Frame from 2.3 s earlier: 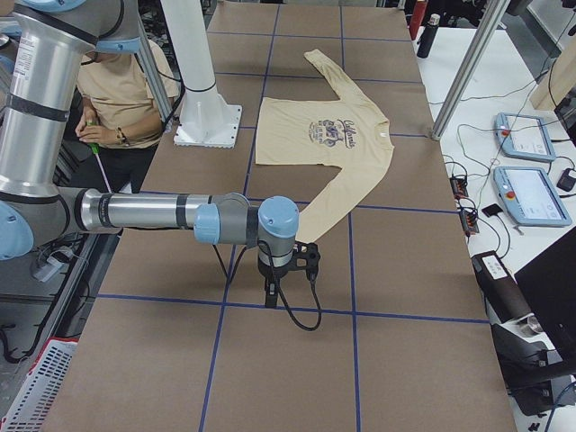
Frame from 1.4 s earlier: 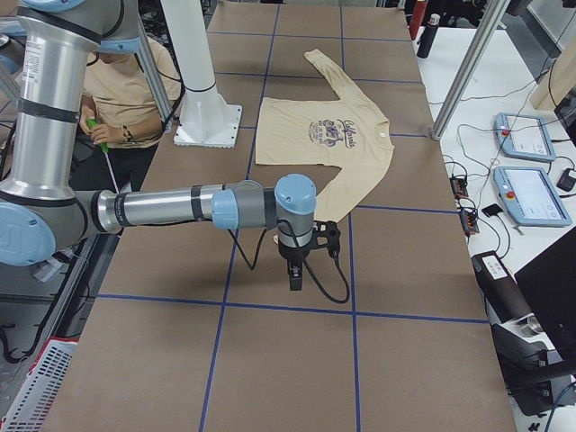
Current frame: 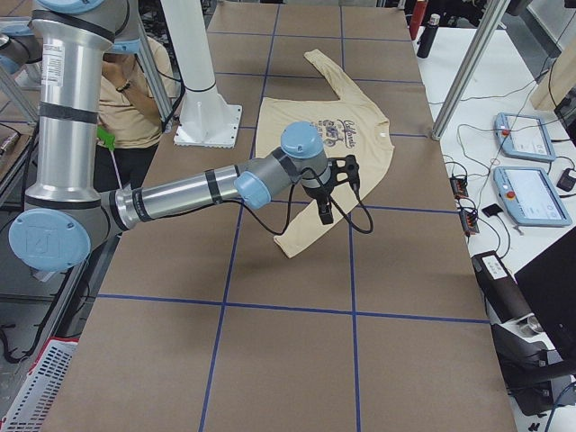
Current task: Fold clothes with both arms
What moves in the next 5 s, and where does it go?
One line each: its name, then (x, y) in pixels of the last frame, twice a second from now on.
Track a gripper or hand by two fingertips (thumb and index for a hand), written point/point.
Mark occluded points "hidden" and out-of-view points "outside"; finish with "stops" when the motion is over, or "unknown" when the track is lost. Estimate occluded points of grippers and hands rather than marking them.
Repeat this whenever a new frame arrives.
robot's right gripper: (326, 193)/(330, 220) (304, 201)/(303, 226) (293, 212)/(290, 233) (287, 220)/(285, 236) (281, 228)/(280, 241) (279, 232)/(278, 241) (279, 232)/(278, 241) (279, 235)/(279, 241) (280, 238)/(280, 239) (286, 225)/(286, 225) (312, 189)/(312, 190)

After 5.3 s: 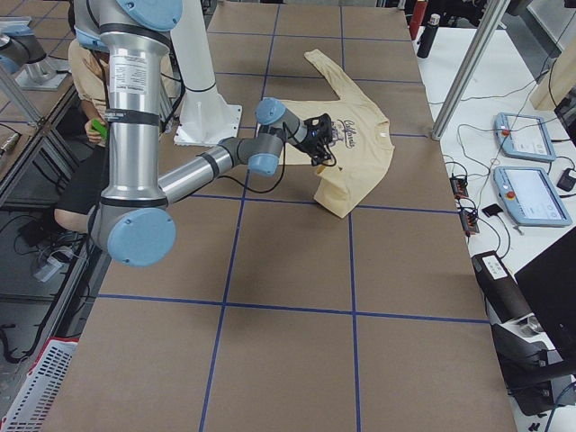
robot's left gripper: outside outside outside outside outside outside outside (327, 16)/(319, 22) (324, 30)/(318, 37) (321, 39)/(316, 45) (318, 46)/(315, 51)
robot's right gripper: (330, 155)/(330, 155) (350, 94)/(350, 94) (361, 69)/(361, 69) (349, 70)/(349, 70) (346, 69)/(344, 76) (349, 63)/(344, 75) (348, 84)/(346, 97) (333, 124)/(338, 141) (322, 181)/(330, 203) (312, 203)/(320, 226) (312, 204)/(320, 228)

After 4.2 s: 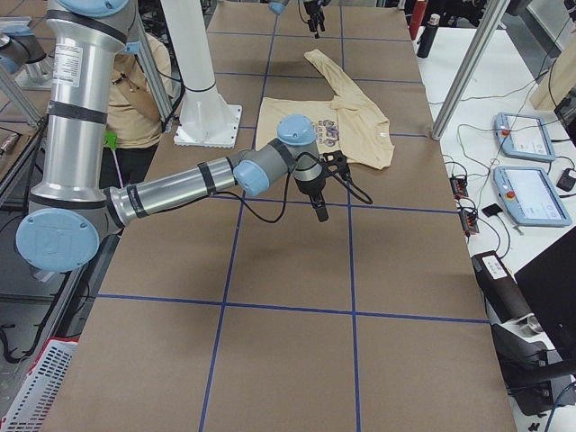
robot's left gripper: (322, 34)/(317, 41) (319, 42)/(315, 48) (318, 47)/(315, 52) (318, 49)/(316, 53) (318, 51)/(315, 55) (316, 53)/(315, 55) (315, 52)/(315, 52) (321, 48)/(321, 48) (336, 59)/(336, 59) (358, 81)/(357, 81) (358, 112)/(358, 113)
robot's right gripper: (315, 197)/(323, 220) (312, 204)/(320, 227) (312, 204)/(321, 228) (312, 205)/(321, 228) (312, 205)/(321, 228) (312, 205)/(321, 229) (312, 205)/(321, 228) (312, 206)/(320, 229) (312, 207)/(320, 231) (312, 209)/(320, 233) (313, 211)/(320, 235)

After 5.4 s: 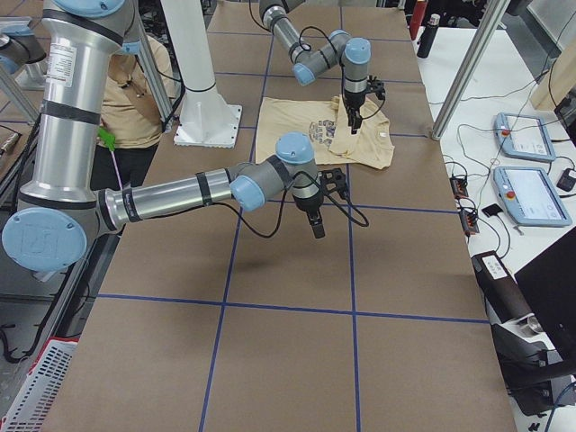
hand on the right: (119, 59)/(110, 56) outside outside outside (104, 60)/(93, 56) stops
robot's left gripper: (350, 127)/(353, 134) (350, 120)/(351, 133) (336, 97)/(332, 108) (313, 68)/(307, 77) (285, 77)/(280, 86) (268, 90)/(265, 97) (265, 98)/(264, 102) stops
robot's right gripper: (313, 212)/(320, 236) (318, 200)/(323, 224) (307, 166)/(309, 188) (280, 150)/(278, 169) (269, 144)/(267, 161) stops

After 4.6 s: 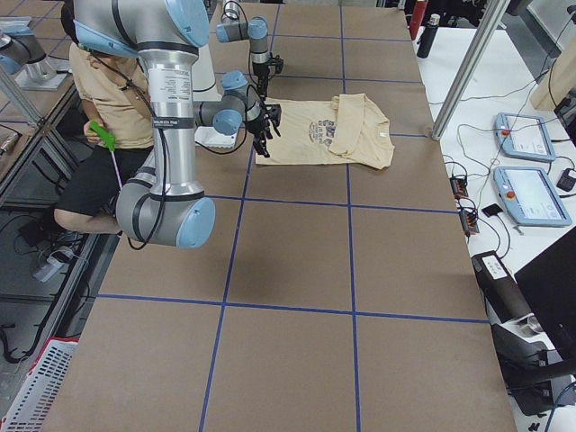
robot's right gripper: (270, 140)/(268, 157) (270, 140)/(268, 157) (270, 140)/(268, 157) (271, 143)/(268, 159) (269, 152)/(266, 164) (266, 157)/(265, 163) (264, 160)/(263, 166) (263, 160)/(261, 166) (261, 161)/(260, 166) (261, 163)/(261, 163) (260, 153)/(260, 153)

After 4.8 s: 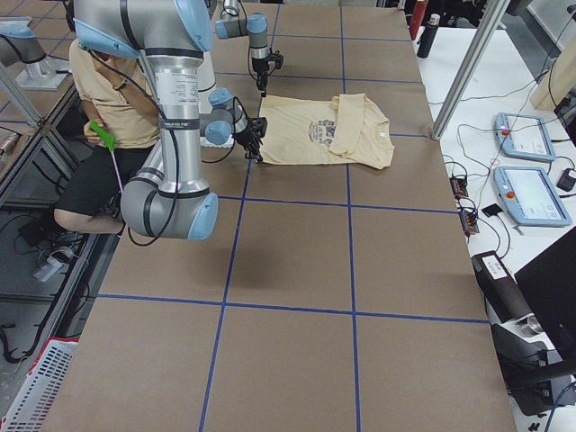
yellow long-sleeved printed shirt: (325, 132) (312, 128) (298, 124) (291, 122) (300, 124) (307, 125) (309, 127) (310, 128) stops
robot's left gripper: (264, 98)/(264, 98) (259, 87)/(259, 87) (240, 59)/(240, 59) (244, 62)/(244, 62) (273, 73)/(273, 73) (292, 65)/(292, 65) (309, 72)/(309, 72) (323, 82)/(323, 83) (328, 88)/(328, 88) (333, 84)/(333, 87) (327, 69)/(325, 79)
robot's right gripper: (261, 161)/(261, 161) (258, 140)/(257, 141) (231, 119)/(231, 119) (243, 121)/(243, 121) (280, 125)/(280, 125) (301, 124)/(301, 124) (313, 127)/(313, 127) (325, 138)/(325, 138) (334, 144)/(334, 144) (340, 142)/(339, 145) (338, 130)/(335, 145)

